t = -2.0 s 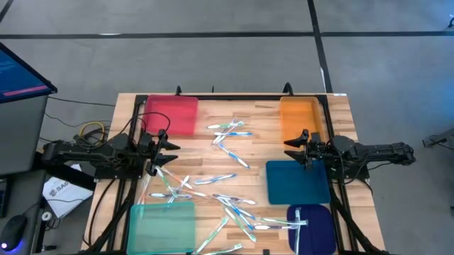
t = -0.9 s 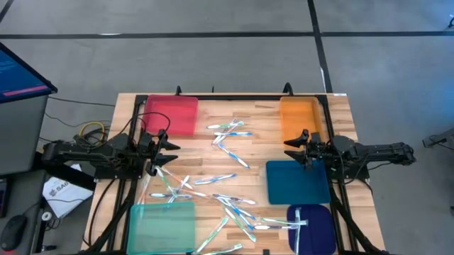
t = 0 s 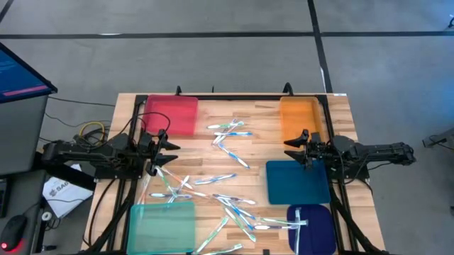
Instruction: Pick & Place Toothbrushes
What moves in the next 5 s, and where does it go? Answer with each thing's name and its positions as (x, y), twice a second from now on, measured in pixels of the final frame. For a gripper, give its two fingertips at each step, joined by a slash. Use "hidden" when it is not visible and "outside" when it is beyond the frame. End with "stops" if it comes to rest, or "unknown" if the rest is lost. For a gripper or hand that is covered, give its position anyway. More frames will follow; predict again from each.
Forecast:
robot's left gripper: (181, 149)/(178, 157) (181, 149)/(178, 157) (181, 149)/(178, 157) (181, 149)/(178, 157) (181, 149)/(178, 157) (181, 149)/(178, 157) (181, 149)/(178, 157) (181, 149)/(178, 157) (168, 138)/(166, 147) (160, 126)/(159, 136) (208, 125)/(208, 135)

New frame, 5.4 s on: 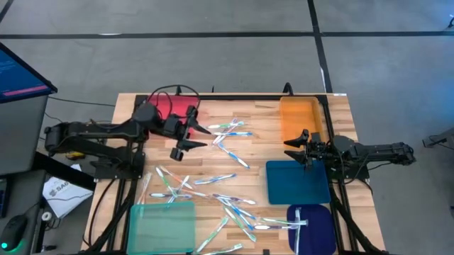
robot's left gripper: (211, 134)/(207, 144) (205, 137)/(201, 147) (204, 136)/(199, 145) (203, 136)/(199, 145) (202, 139)/(197, 149) (202, 139)/(197, 149) (201, 148)/(194, 157) (200, 148)/(194, 158) (199, 149)/(193, 159) (197, 152)/(190, 162) (197, 153)/(190, 163)
robot's right gripper: (284, 151)/(284, 142) (284, 151)/(284, 142) (285, 146)/(285, 137) (319, 135)/(315, 123) (319, 145)/(313, 132) (290, 161)/(284, 148) (272, 193)/(266, 180) (268, 215)/(265, 204) (272, 227)/(270, 217) (273, 232)/(267, 217) (269, 230)/(265, 217)

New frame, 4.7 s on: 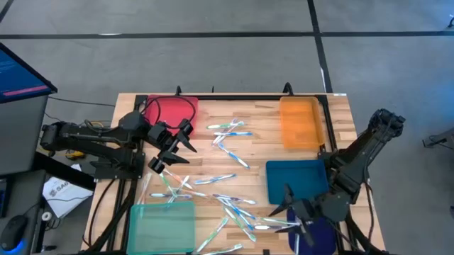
robot's right gripper: (274, 232)/(269, 216) (270, 235)/(267, 222) (282, 239)/(284, 227) (281, 231)/(284, 219) (278, 226)/(280, 215) (279, 229)/(281, 218) (276, 226)/(279, 215) (279, 223)/(282, 212) (279, 224)/(281, 213) (278, 225)/(281, 214) (281, 221)/(281, 218)

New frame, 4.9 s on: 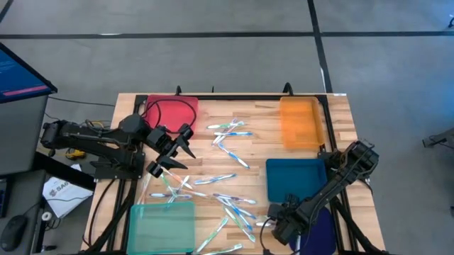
green wrapped toothbrush: (284, 220) (285, 218) (286, 215) (290, 204) (294, 192) (297, 183) stops
robot's left gripper: (196, 158)/(188, 168) (196, 158)/(188, 168) (196, 158)/(188, 168) (195, 160)/(188, 170) (195, 162)/(187, 171) (195, 165)/(187, 174) (194, 165)/(186, 175) (194, 165)/(186, 174) (194, 165)/(186, 174) (195, 167)/(187, 176) (205, 156)/(200, 167)
robot's right gripper: (280, 222)/(281, 216) (283, 220)/(284, 219) (285, 203)/(285, 202) (295, 186)/(296, 185) (295, 182)/(296, 181) (293, 184)/(294, 181) (291, 181)/(293, 176) (281, 175)/(283, 170) (263, 171)/(265, 165) (238, 143)/(241, 137) (234, 160)/(236, 154)

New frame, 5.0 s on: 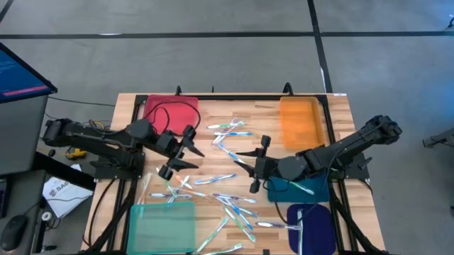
robot's left gripper: (205, 156)/(200, 167) (211, 157)/(206, 167) (184, 188)/(174, 195) (174, 202)/(162, 208) (171, 213)/(160, 220) (185, 194)/(177, 203) (194, 177)/(190, 187) (196, 173)/(192, 184) stops
robot's right gripper: (234, 160)/(236, 154) (233, 153)/(235, 147) (233, 153)/(235, 146) (235, 142)/(237, 137) (229, 143)/(231, 139) (229, 151)/(234, 141) (233, 157)/(237, 147) (230, 156)/(235, 146) (232, 160)/(236, 149) (234, 155)/(235, 153) (231, 150)/(231, 149)

